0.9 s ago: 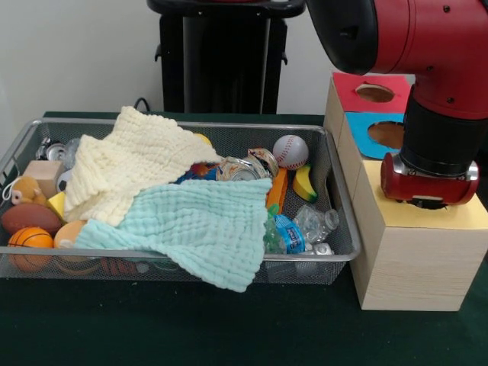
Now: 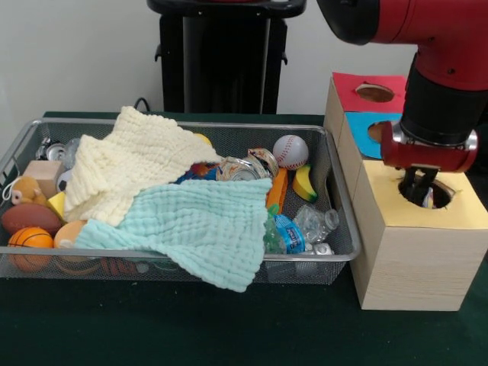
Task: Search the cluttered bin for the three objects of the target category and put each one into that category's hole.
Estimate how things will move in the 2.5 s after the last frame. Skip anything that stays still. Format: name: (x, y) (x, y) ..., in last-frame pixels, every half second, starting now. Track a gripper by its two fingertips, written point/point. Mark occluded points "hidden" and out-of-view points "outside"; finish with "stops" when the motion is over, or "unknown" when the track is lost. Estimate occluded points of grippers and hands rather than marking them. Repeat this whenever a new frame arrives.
gripper: (404, 210)/(404, 210) (417, 177)/(417, 177) (424, 167)/(424, 167) (425, 139)/(425, 139) (390, 37)/(390, 37) outside

